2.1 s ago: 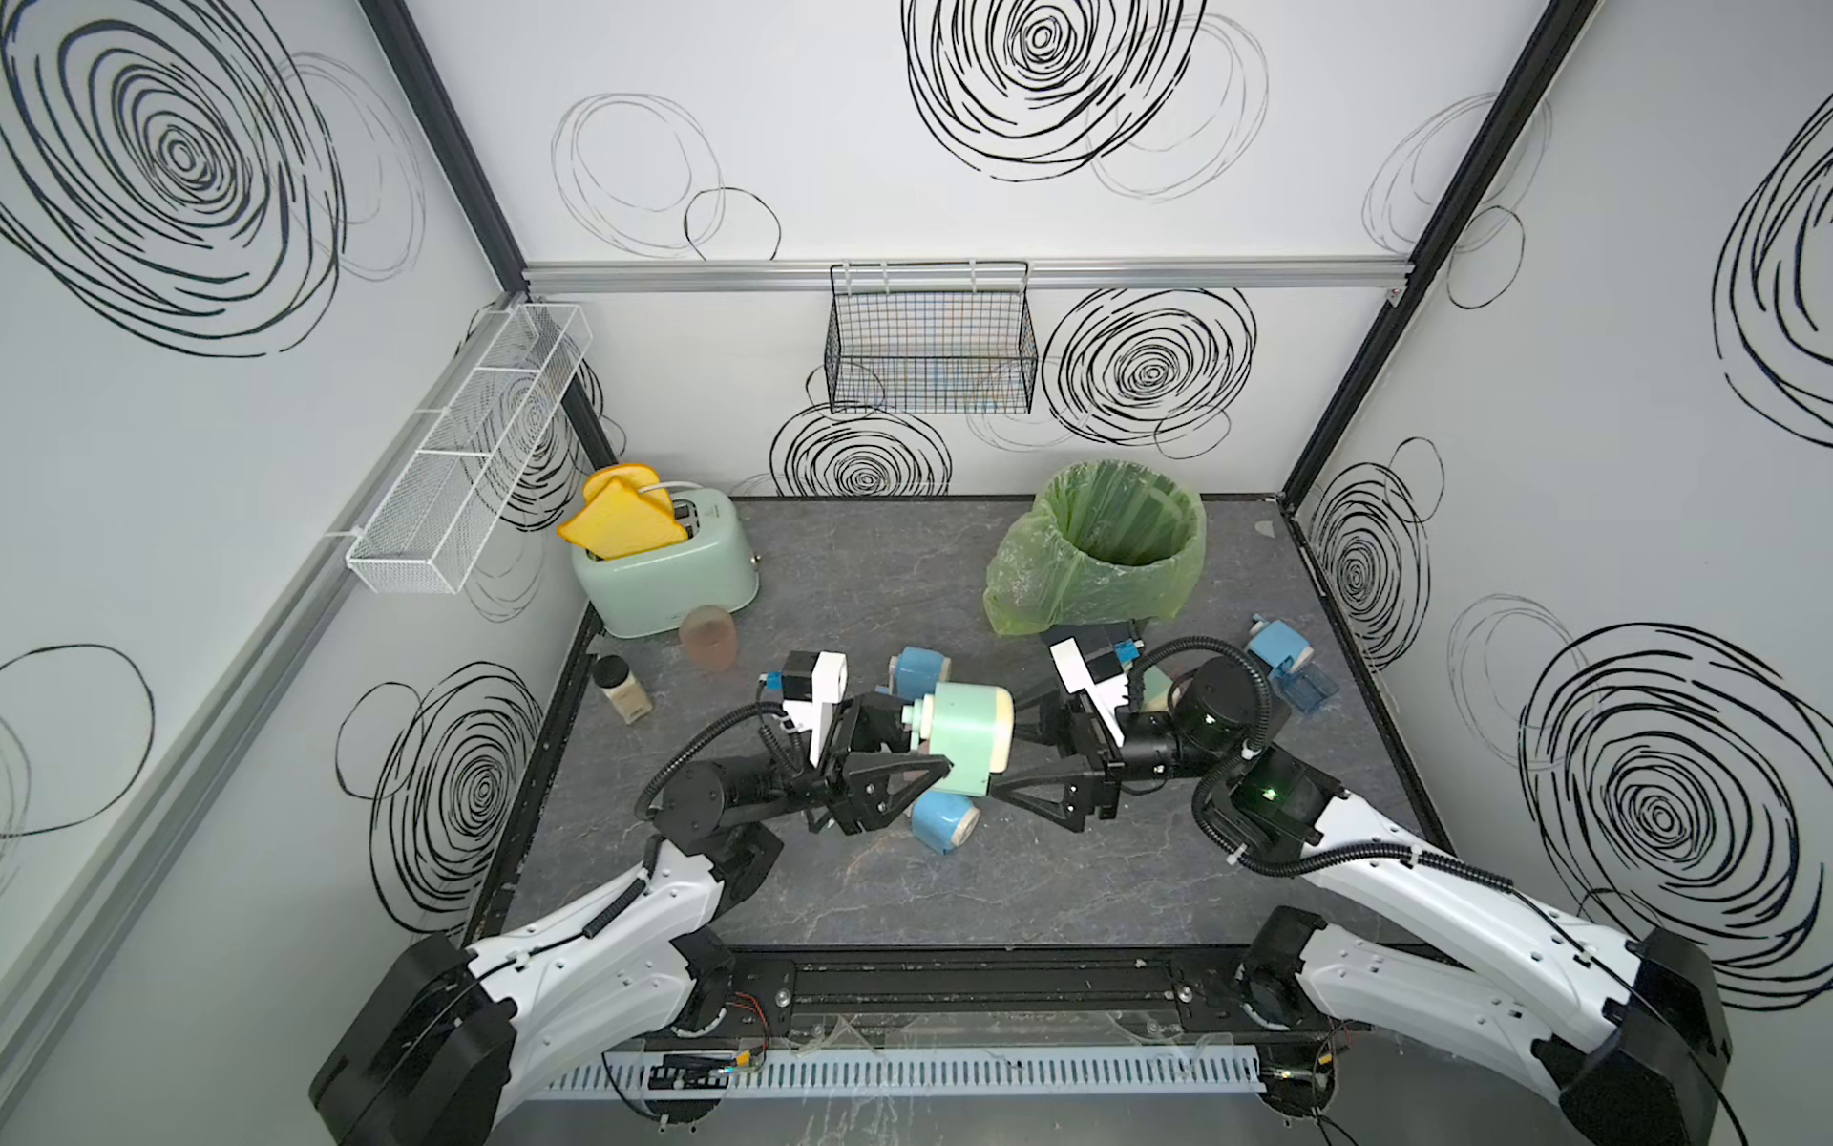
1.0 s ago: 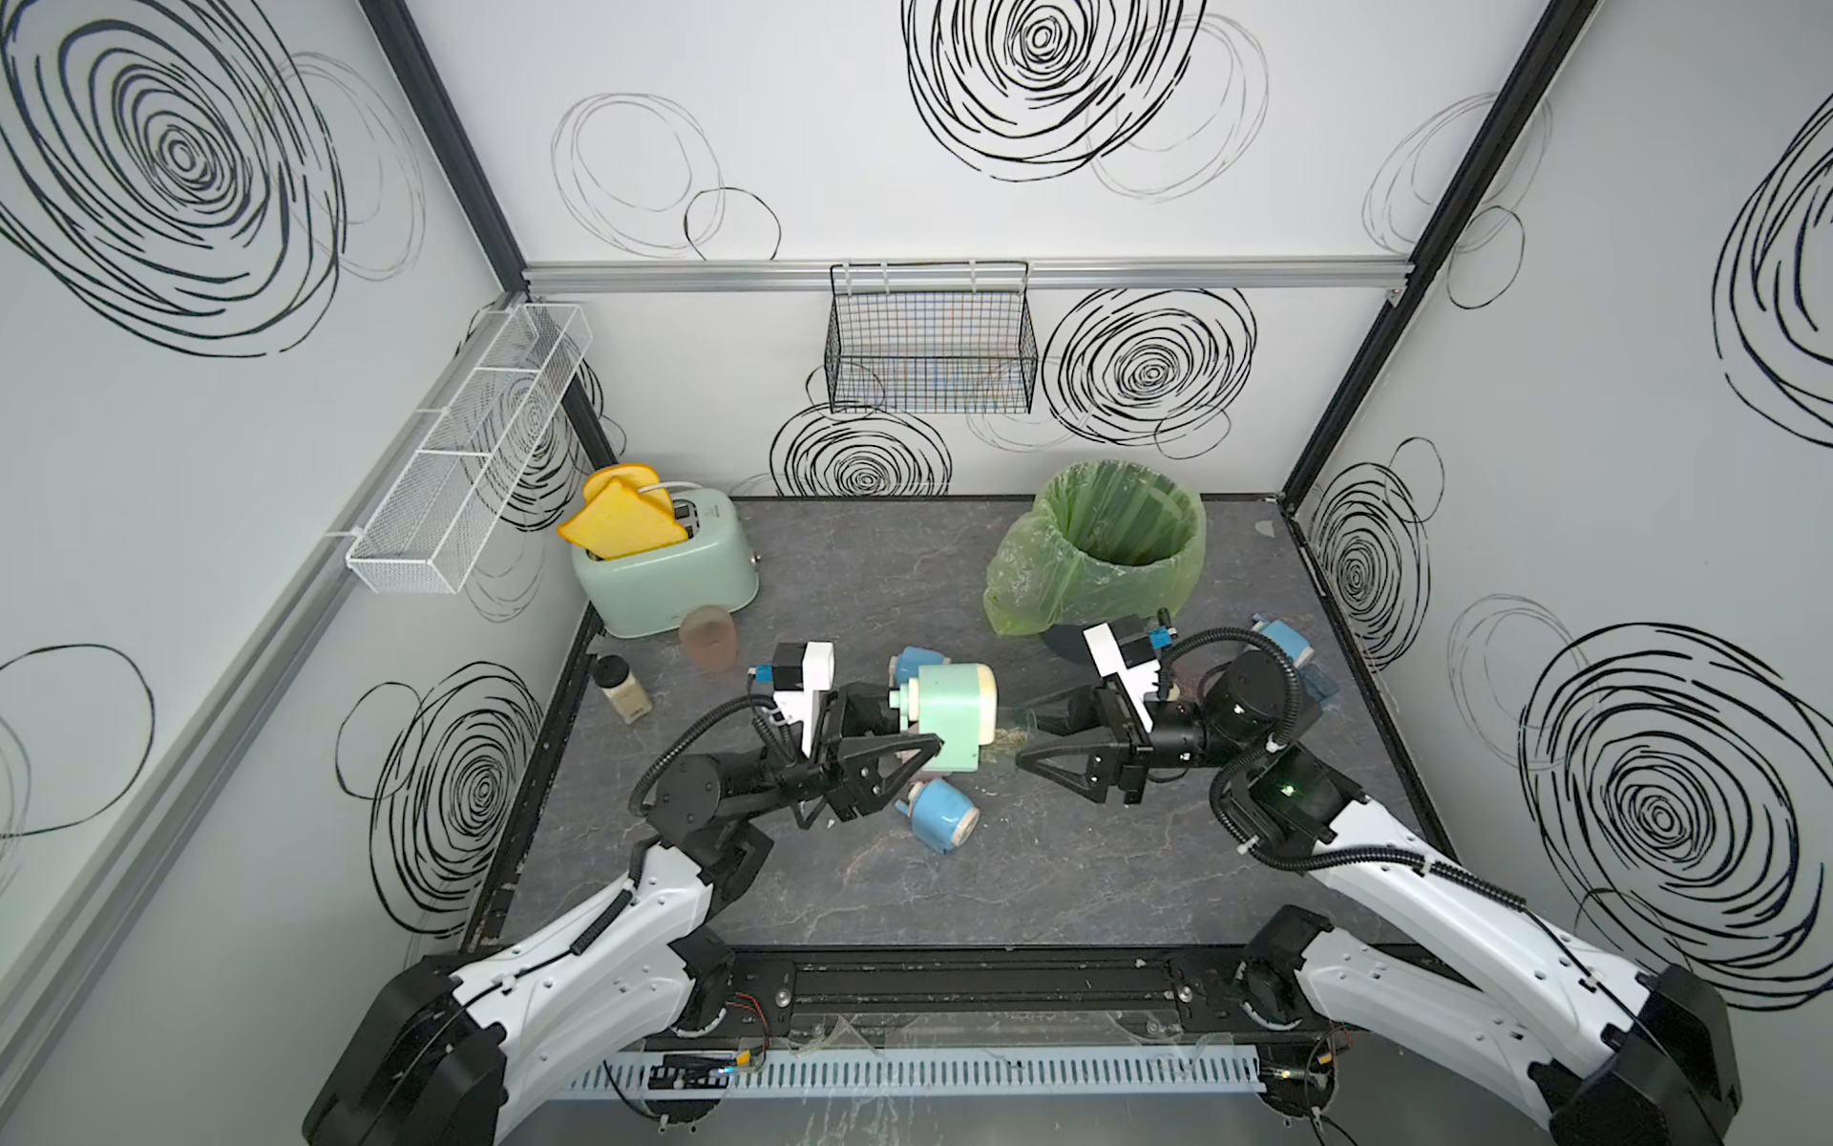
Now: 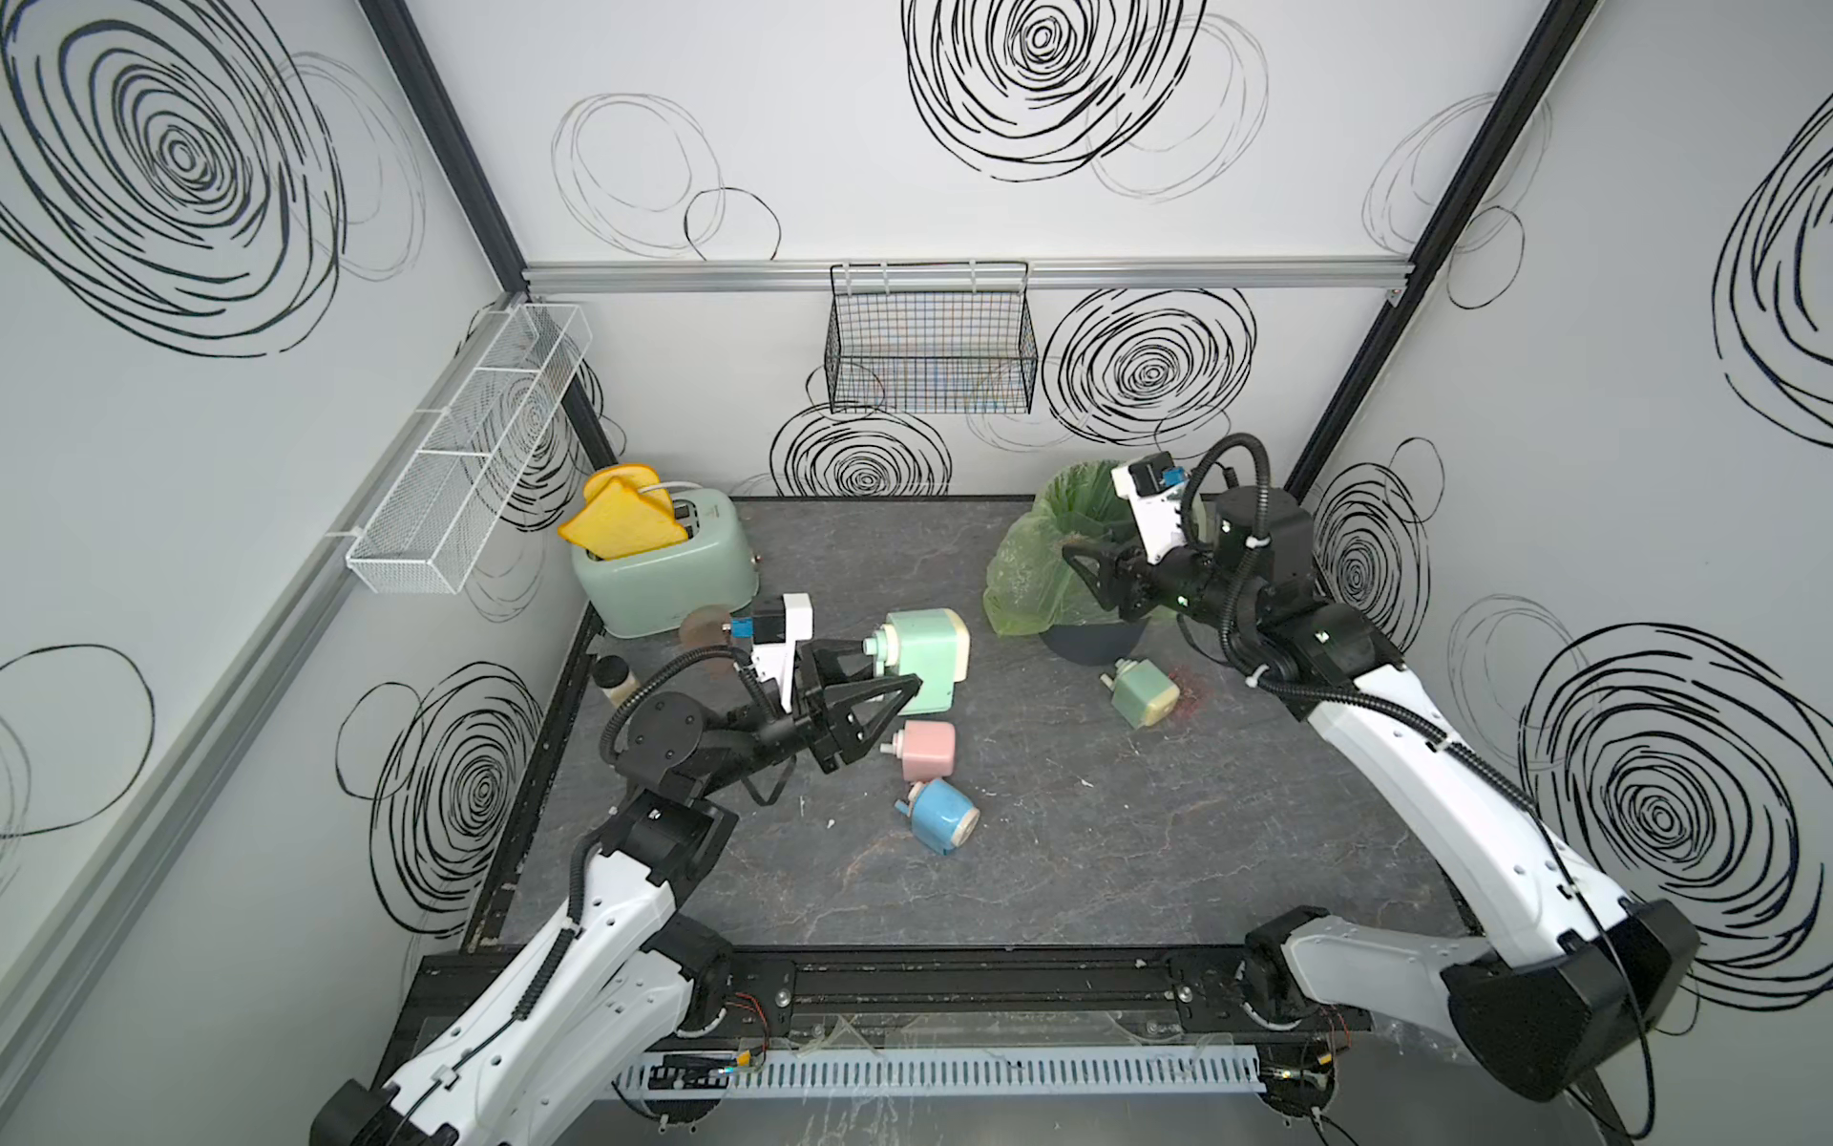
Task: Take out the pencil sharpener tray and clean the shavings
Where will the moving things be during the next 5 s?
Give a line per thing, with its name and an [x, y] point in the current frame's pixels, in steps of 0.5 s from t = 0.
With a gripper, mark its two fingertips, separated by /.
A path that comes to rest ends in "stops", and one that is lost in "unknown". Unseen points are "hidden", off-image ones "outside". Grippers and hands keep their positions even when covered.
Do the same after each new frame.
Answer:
clear shavings tray: [1091, 564] [1126, 530] hidden hidden hidden hidden hidden hidden hidden hidden hidden
robot's right gripper: [1065, 551]/[1098, 532] [1126, 503]/[1170, 482] [1131, 528]/[1174, 503] [1129, 546]/[1158, 511] [1127, 540]/[1150, 501] [1147, 525]/[1167, 482] [1154, 543]/[1168, 498] [1146, 541]/[1160, 498] [1139, 545]/[1153, 502] [1131, 536]/[1150, 494] [1195, 545]/[1244, 503]

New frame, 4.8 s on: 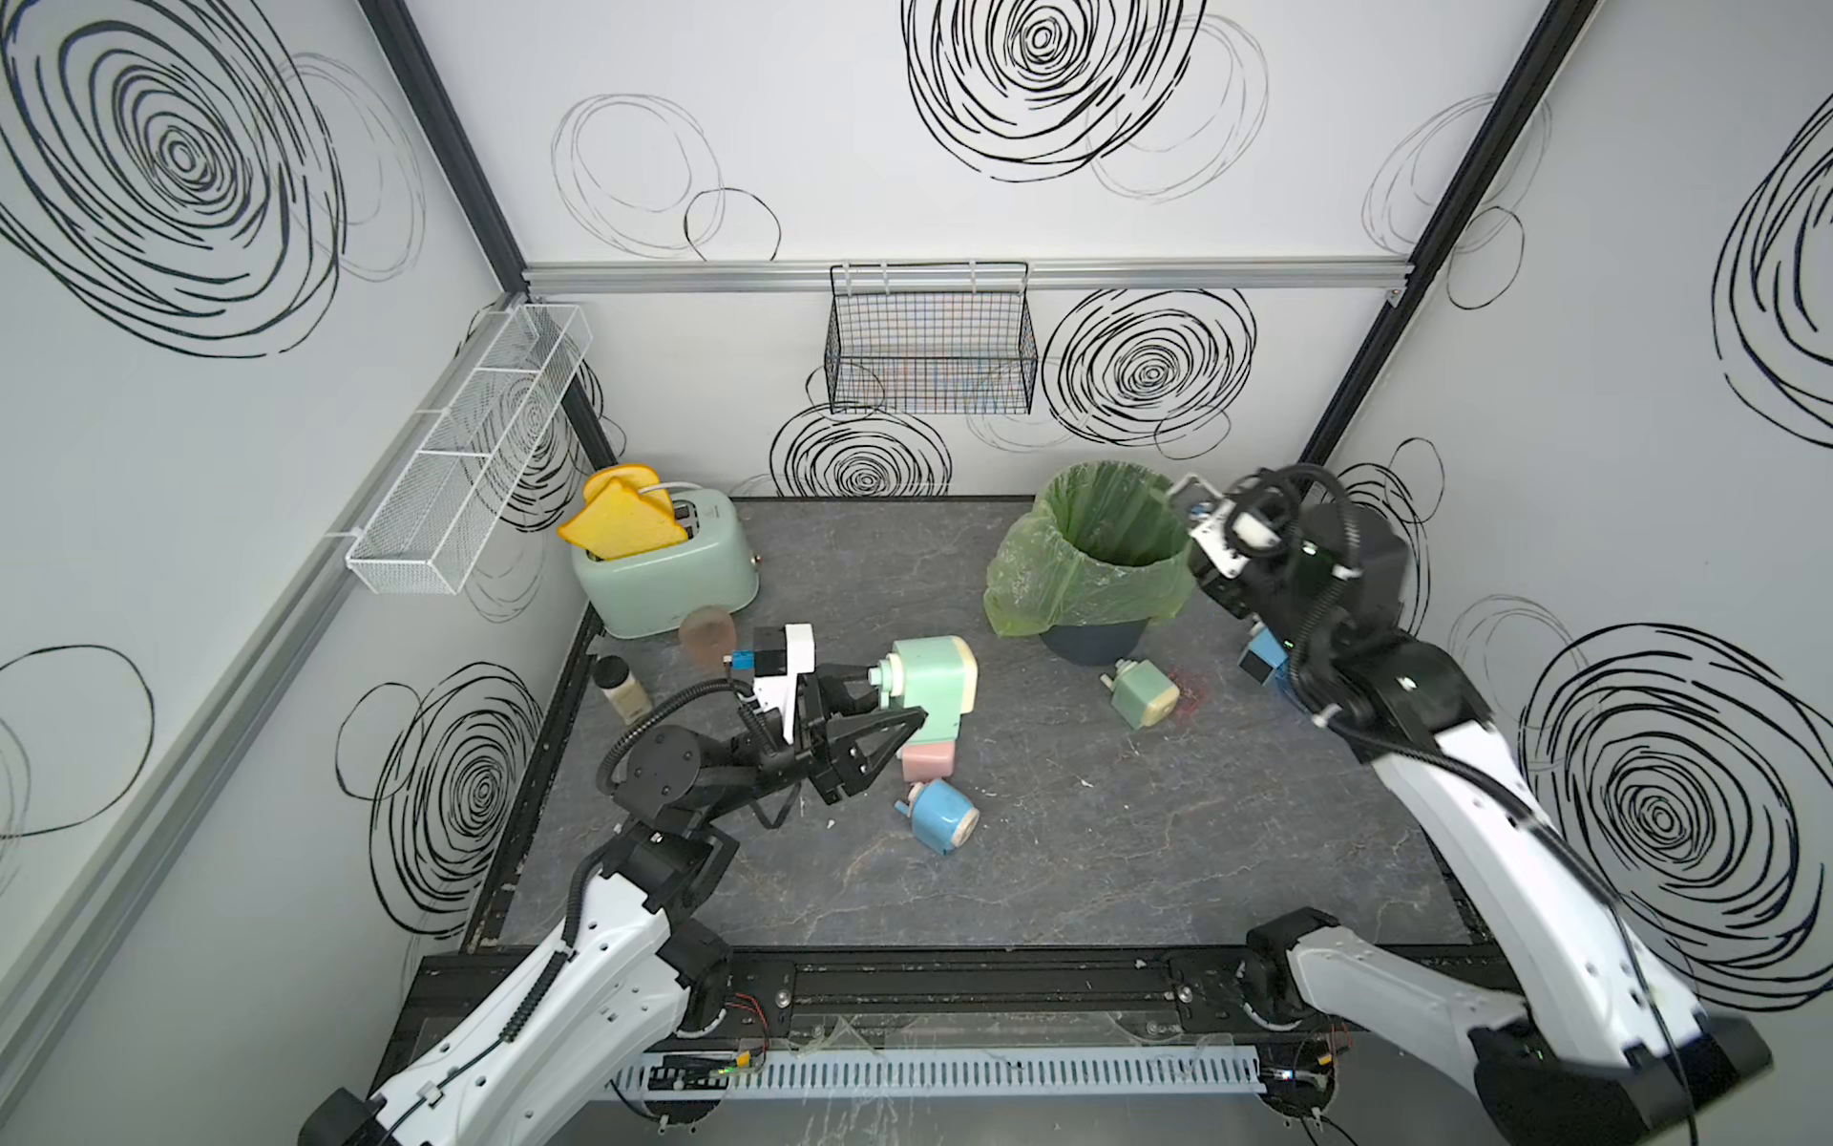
mint green pencil sharpener: [928, 682] [925, 685] [928, 685] [935, 676] [939, 667] [944, 665] [958, 696] [969, 714] [970, 715] [989, 710] [1038, 746]
robot's left gripper: [908, 672]/[920, 710] [904, 674]/[916, 714] [906, 674]/[919, 713] [912, 665]/[927, 699] [915, 656]/[931, 685] [924, 655]/[937, 681] [941, 676]/[936, 715] [954, 698]/[948, 741] [954, 693]/[950, 735] [933, 656]/[938, 718] [911, 637]/[931, 680]
robot's right gripper: [1191, 530]/[1234, 493] [1145, 590]/[1180, 545] [1165, 515]/[1214, 475] [1188, 461]/[1257, 452] [1184, 486]/[1247, 490] [1063, 584]/[1097, 550] [1036, 737]/[1015, 663] [991, 740]/[967, 667] [961, 715]/[951, 674] [980, 706]/[980, 671] [1022, 744]/[1050, 721]

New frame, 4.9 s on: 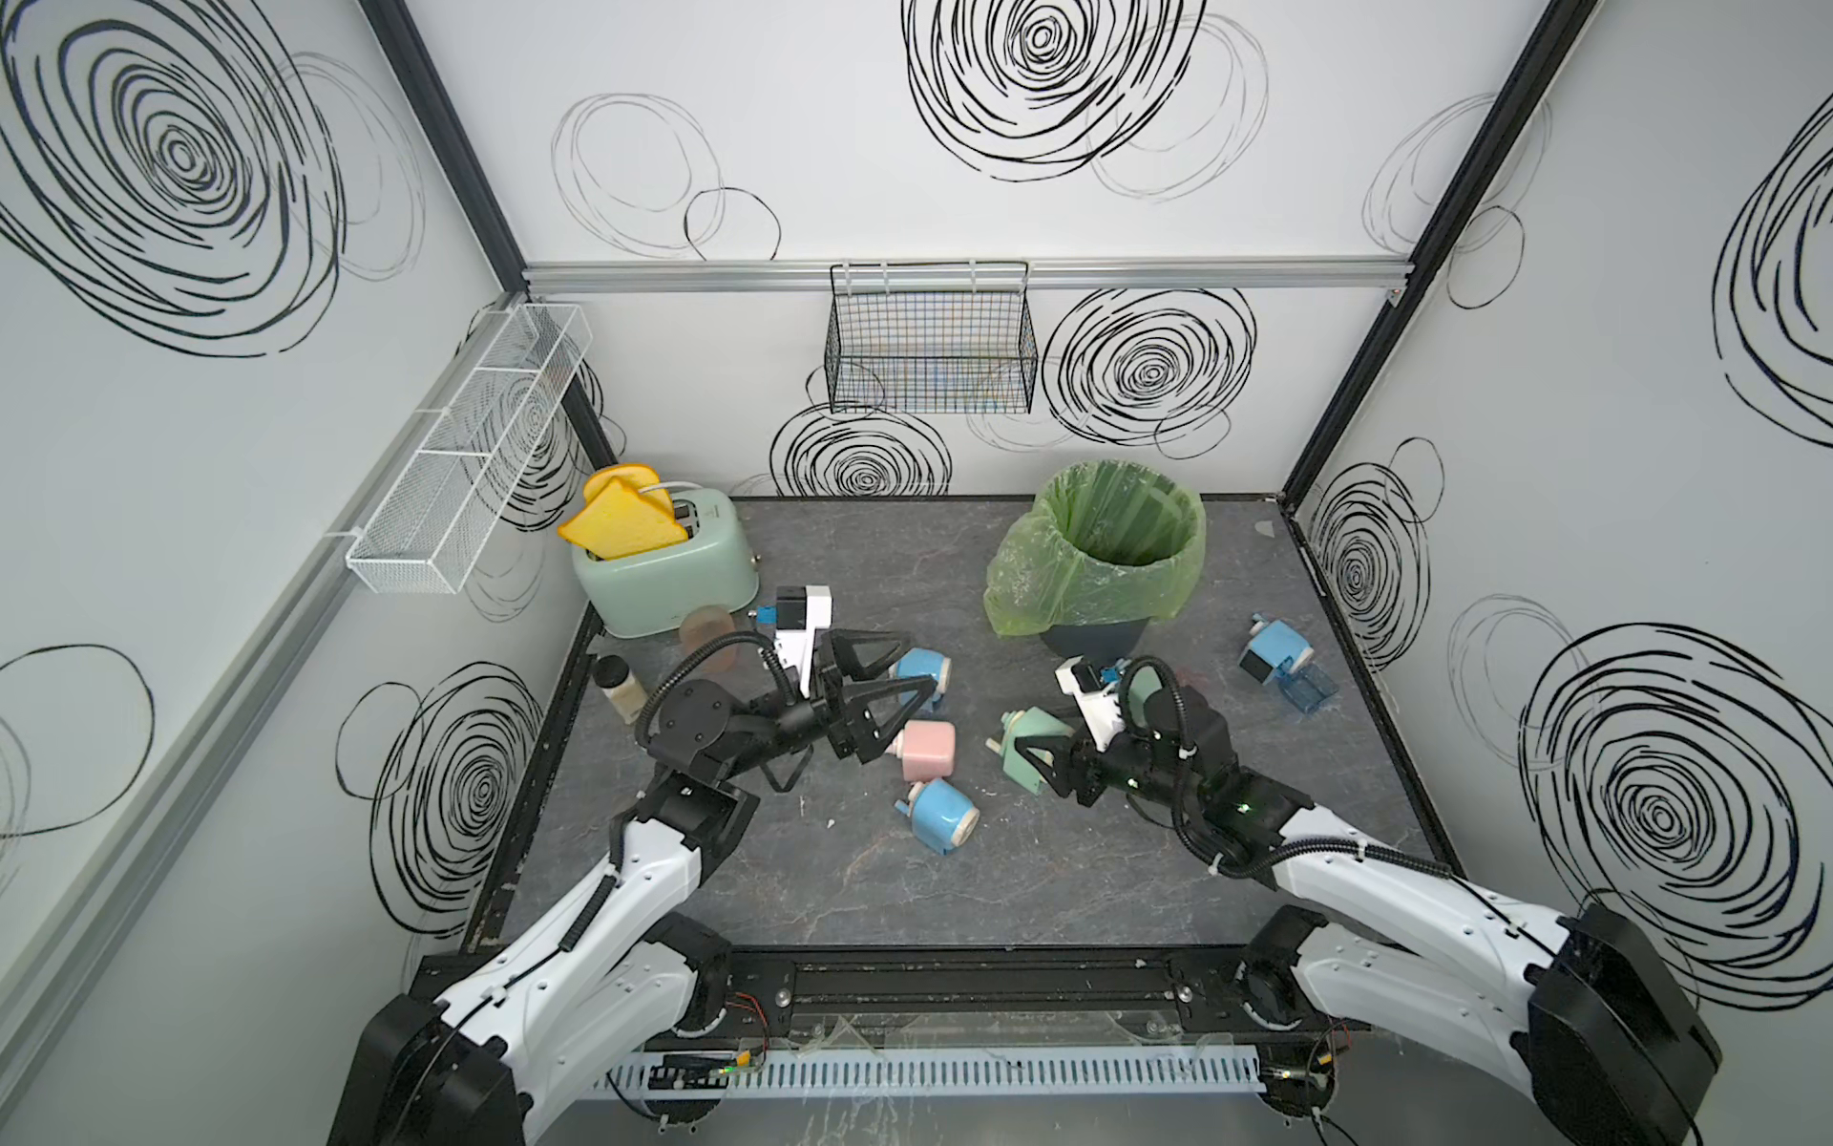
mint green pencil sharpener: [1034, 748] [1067, 733] [1092, 724] stops
bin with green liner: [1097, 559] [1097, 559] [1097, 559] [1097, 559] [1097, 559] [1089, 560] [1051, 567] [1013, 574] [985, 579] [1035, 580] [1105, 583]
robot's left gripper: [911, 638]/[931, 681] [912, 638]/[933, 678] [916, 635]/[940, 669] [975, 589]/[1011, 606] [1020, 555]/[1067, 558] [962, 557]/[1010, 554] [931, 573]/[978, 569] [910, 575]/[956, 568] [898, 551]/[940, 538] [966, 533]/[1003, 521] [1084, 518]/[1117, 508]
robot's right gripper: [1015, 744]/[1040, 720] [1062, 713]/[1099, 697] [1063, 717]/[1112, 699] [1081, 661]/[1147, 646] [1194, 546]/[1250, 568] [1176, 498]/[1189, 525] [1062, 509]/[1076, 530] [1051, 475]/[1062, 493] [1125, 439]/[1139, 450] [1136, 488]/[1156, 502] [1170, 488]/[1208, 505]

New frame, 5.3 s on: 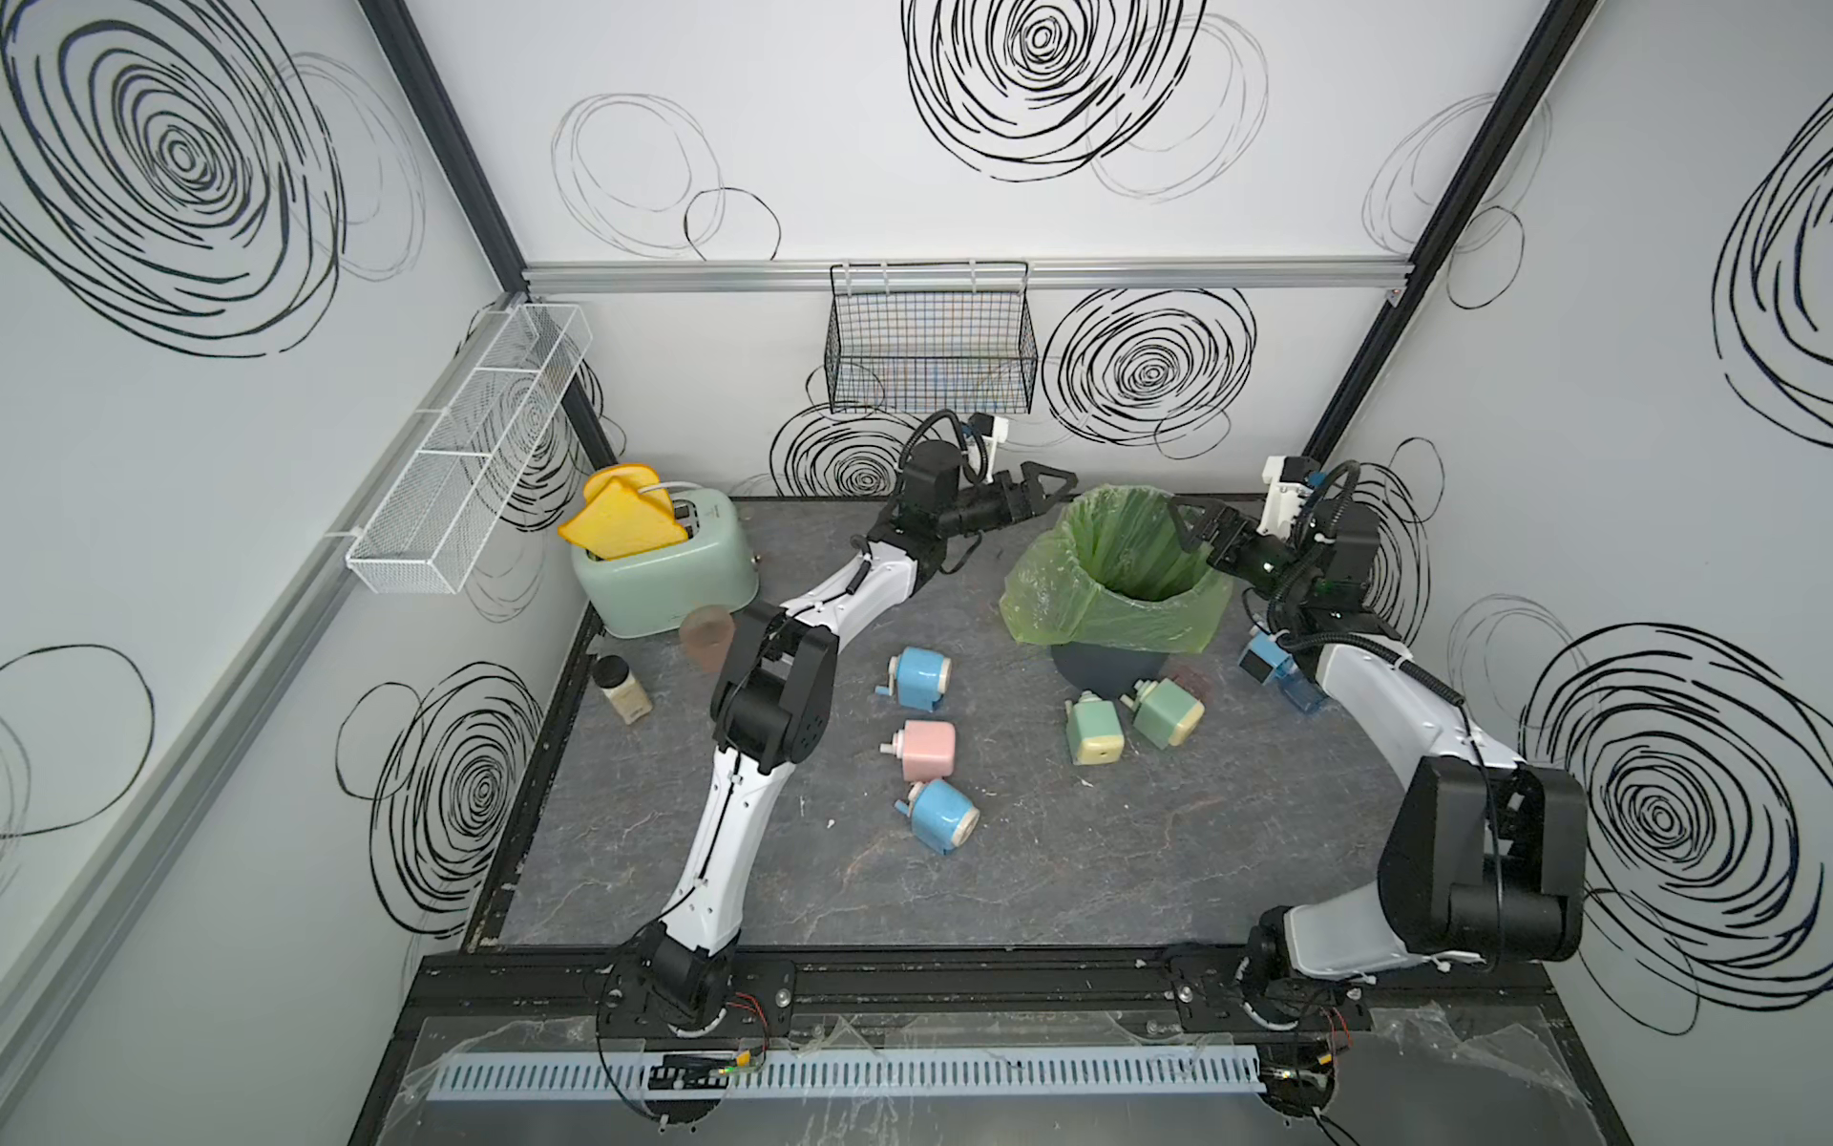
clear shavings tray: hidden hidden hidden hidden hidden hidden [1080, 639] [1073, 642] [1065, 646] [1055, 646] [1042, 643]
bin with green liner: [1120, 584] [1120, 584] [1120, 584] [1120, 584] [1120, 584] [1097, 584] [1074, 605] [1067, 616] [1060, 628] [1051, 636] [1041, 640]
robot's left gripper: [1048, 492]/[1080, 479] [1023, 483]/[1076, 485] [1022, 516]/[1083, 533] [978, 519]/[1040, 534] [977, 519]/[1038, 535] [987, 521]/[1048, 539] [1006, 523]/[1068, 552] [996, 568]/[1035, 592] [1002, 589]/[1015, 597] [1014, 609]/[1017, 611] [1004, 605]/[1008, 607]
robot's right gripper: [1171, 501]/[1213, 519] [1169, 503]/[1222, 519] [1167, 498]/[1212, 505] [1175, 521]/[1224, 526] [1183, 534]/[1203, 537] [1172, 529]/[1175, 529] [1155, 555]/[1157, 554] [1139, 568]/[1142, 567] [1125, 572]/[1143, 567] [1111, 596]/[1157, 574] [1102, 627]/[1144, 601]

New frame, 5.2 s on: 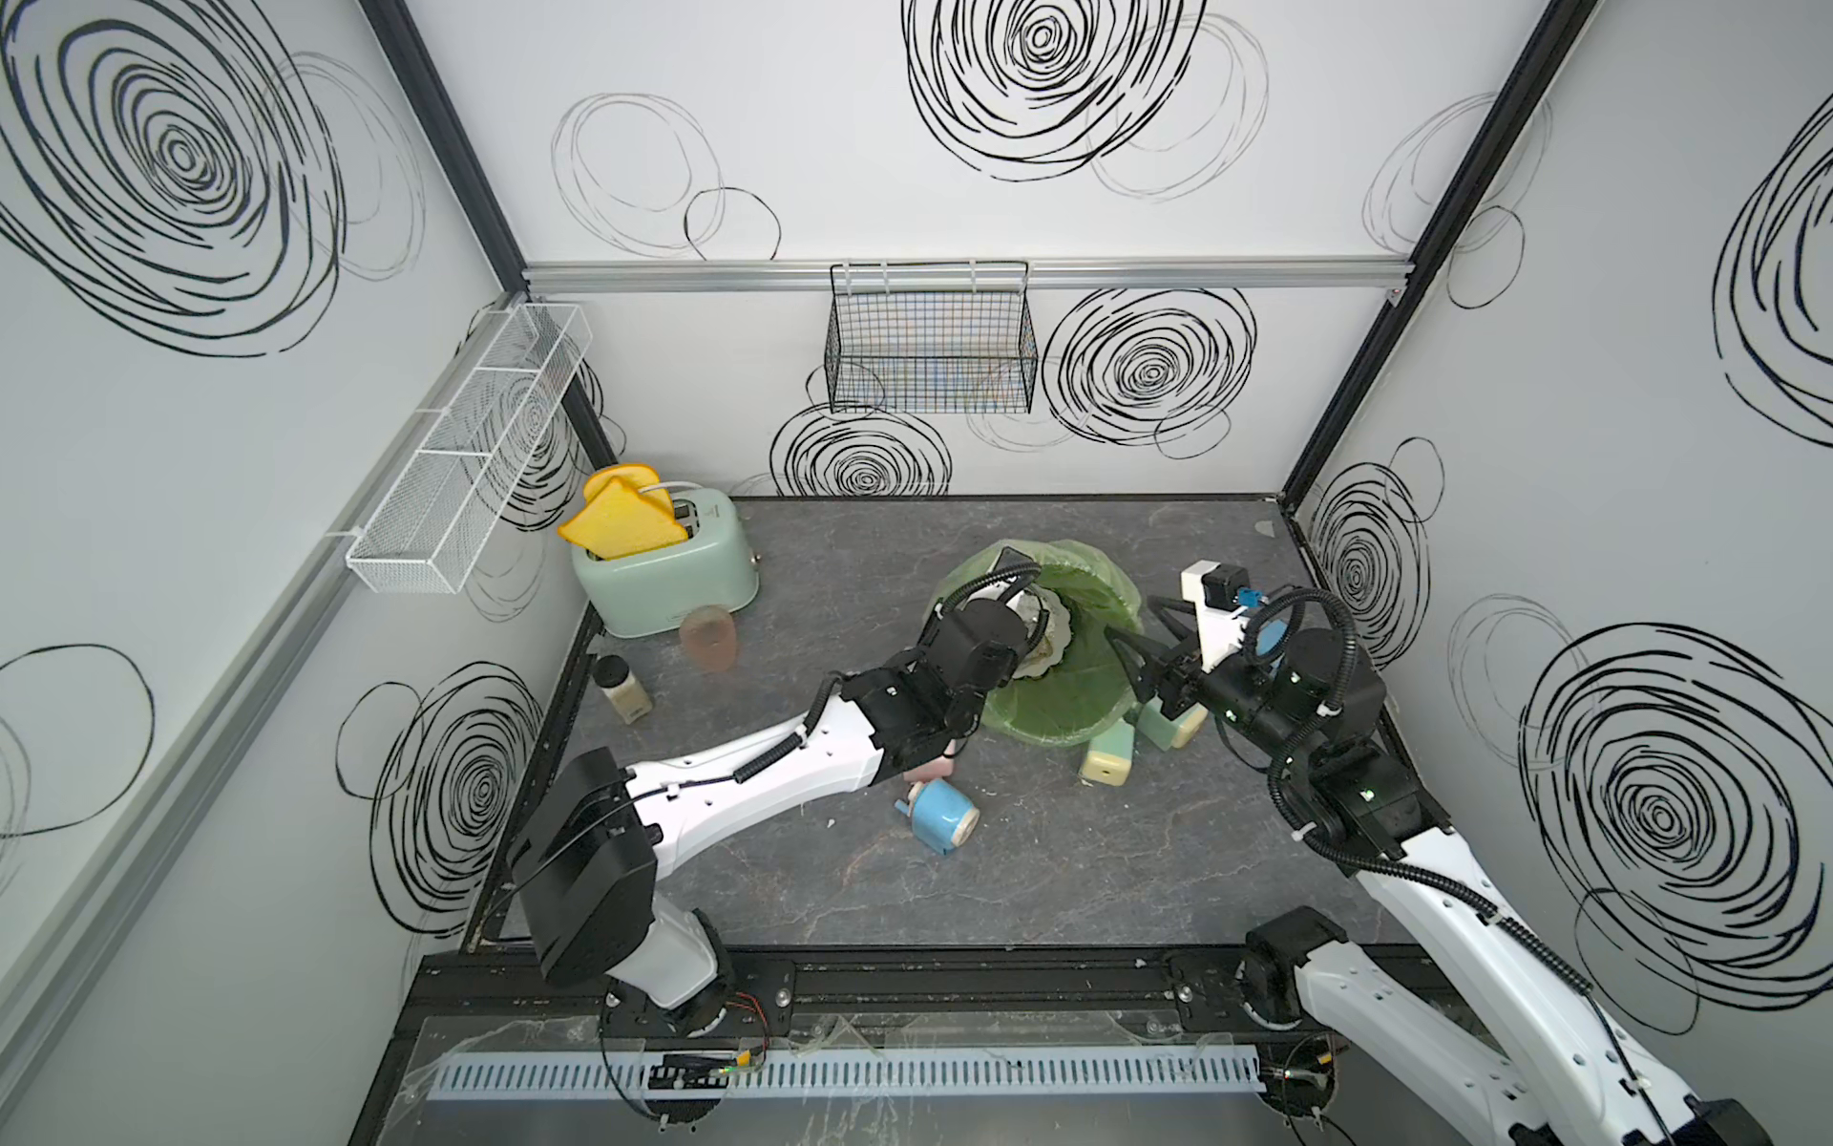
robot's right gripper: [1104, 630]/[1146, 603] [1070, 659]/[1088, 642] [1021, 668]/[1031, 661] [1032, 687]/[1041, 682] [1031, 697]/[1040, 692] [1037, 691]/[1046, 687] [1032, 683]/[1043, 678] stops

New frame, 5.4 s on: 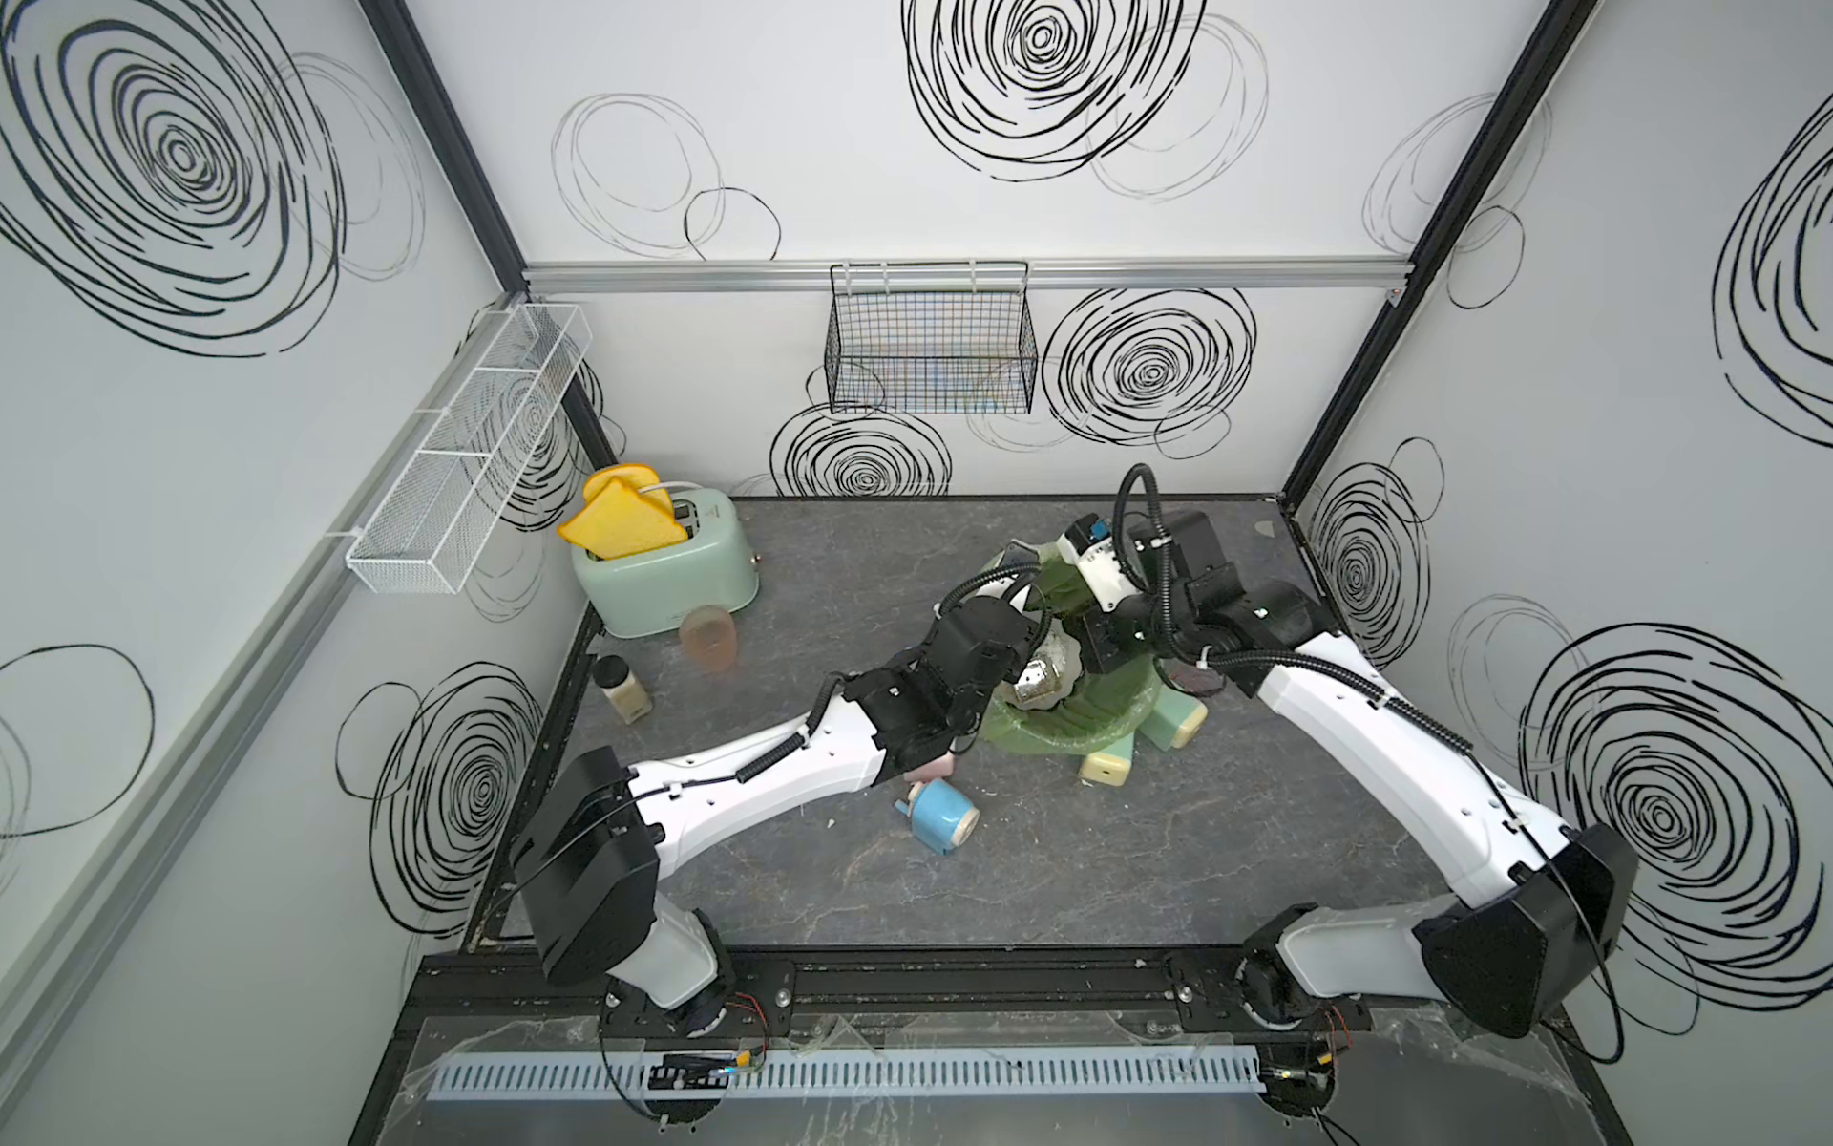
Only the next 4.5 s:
bin with green liner: [1057, 647] [1055, 644] [1055, 642] [1057, 645] [1060, 658] [1068, 664] [1070, 651] [1063, 645] [1058, 630] [1066, 607]
robot's left gripper: [1004, 590]/[1008, 591] [999, 584]/[1003, 585] [998, 583]/[1001, 584] [998, 584]/[1002, 585] [1007, 612]/[1010, 614] [1010, 604]/[1014, 606] [1003, 588]/[1006, 590] [1003, 588]/[1007, 589] [986, 572]/[1010, 581] [944, 537]/[1023, 559]
robot's right gripper: [1062, 628]/[1064, 626] [1071, 604]/[1074, 602] [1055, 624]/[1080, 608] [1059, 633]/[1078, 623] [1062, 662]/[1073, 655] [1051, 662]/[1093, 637] [1091, 592]/[1142, 572] [1107, 594]/[1131, 585] [1106, 574]/[1108, 573] [1160, 539]/[1163, 539]

